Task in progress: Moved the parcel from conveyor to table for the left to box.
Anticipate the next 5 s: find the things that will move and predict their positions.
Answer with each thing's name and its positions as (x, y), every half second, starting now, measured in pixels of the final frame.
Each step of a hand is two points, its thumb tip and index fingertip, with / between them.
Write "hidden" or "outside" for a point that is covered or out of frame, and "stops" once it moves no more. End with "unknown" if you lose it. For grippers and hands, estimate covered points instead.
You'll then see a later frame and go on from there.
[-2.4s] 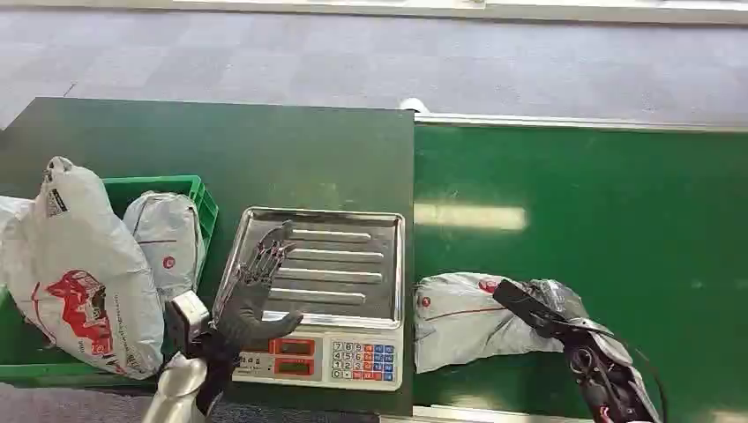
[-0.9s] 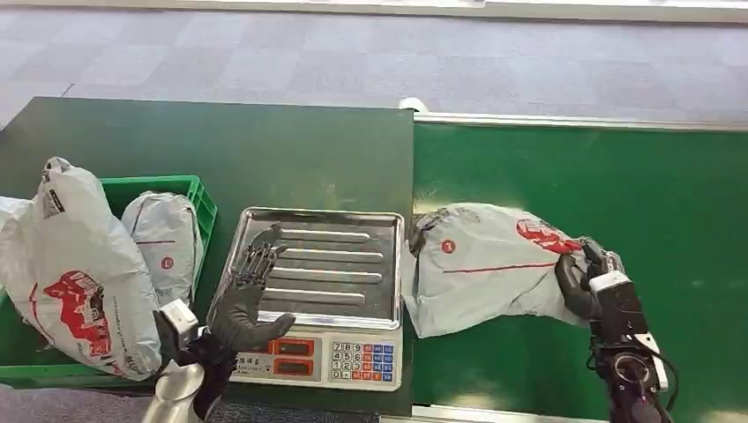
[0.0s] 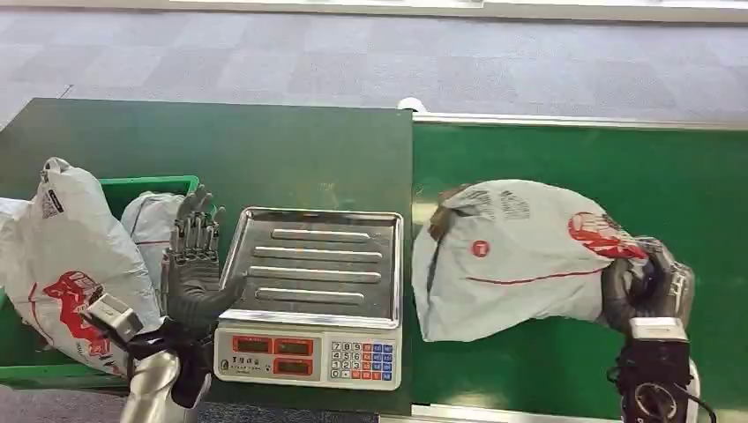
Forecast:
white plastic parcel with red print: (521, 257) (428, 251) (335, 244) (296, 255) (293, 277) (294, 285) (297, 282) stops
left robot hand: (244, 279)/(221, 210) (180, 263)/(141, 201) (117, 246)/(60, 191) (108, 230)/(49, 180) (136, 215)/(83, 167) (143, 215)/(92, 169) (137, 224)/(83, 181) (153, 240)/(102, 192) (203, 266)/(164, 203) (252, 292)/(226, 214) (280, 312)/(261, 235)
right robot hand: (618, 263)/(632, 244) (506, 233)/(511, 212) (394, 203)/(390, 180) (349, 205)/(342, 182) (349, 228)/(343, 207) (351, 233)/(353, 198) (354, 225)/(368, 165) (377, 226)/(403, 154) (431, 240)/(468, 178) (485, 254)/(533, 202) (474, 260)/(517, 201)

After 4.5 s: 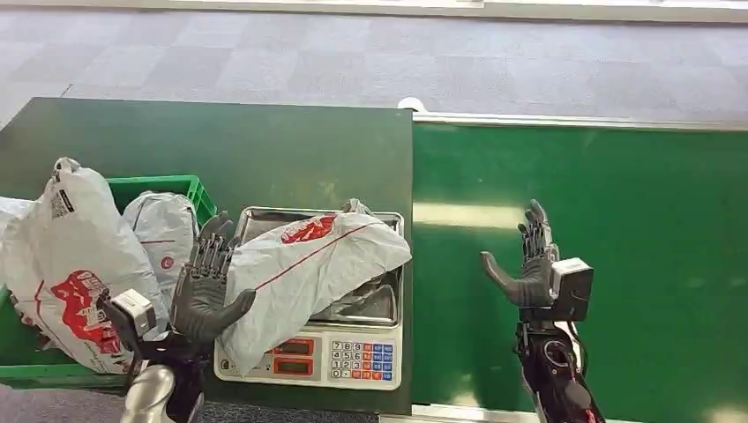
white plastic parcel with red print: (299, 280) (301, 280) (305, 278) (316, 272) (327, 270) (317, 266) (282, 222) (199, 176) (60, 140) (67, 165) (85, 217)
left robot hand: (252, 292)/(226, 214) (280, 312)/(261, 235) (304, 328)/(292, 252) (312, 326)/(308, 251) (311, 320)/(288, 276) (293, 312)/(259, 286) (256, 294)/(228, 263) (173, 283)/(143, 255) (55, 255)/(12, 243) (86, 234)/(44, 219) (126, 249)/(96, 233)
right robot hand: (485, 254)/(533, 202) (474, 260)/(517, 201) (465, 266)/(503, 202) (462, 268)/(500, 206) (467, 274)/(507, 214) (472, 278)/(511, 216) (474, 272)/(515, 211) (480, 278)/(520, 217) (489, 298)/(533, 238) (494, 315)/(544, 251) (497, 317)/(546, 251)

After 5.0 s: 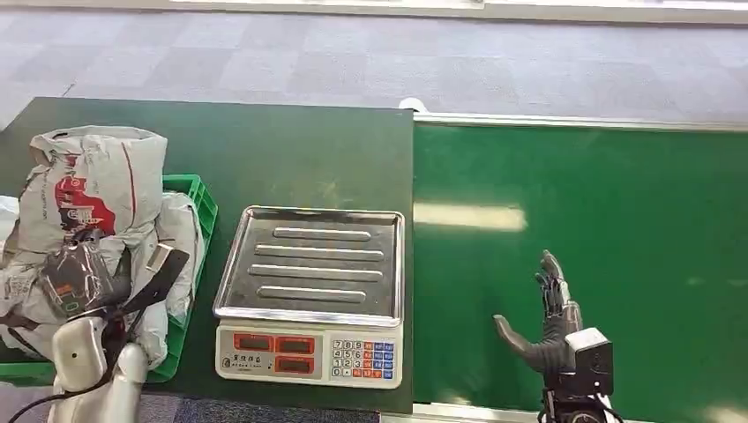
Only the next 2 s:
white plastic parcel with red print: (85, 217) (89, 220) (101, 230) (95, 222) (91, 217)
left robot hand: (126, 249)/(96, 233) (131, 248)/(103, 231) (140, 252)/(117, 240) (147, 243)/(81, 209) (151, 237)/(60, 190)

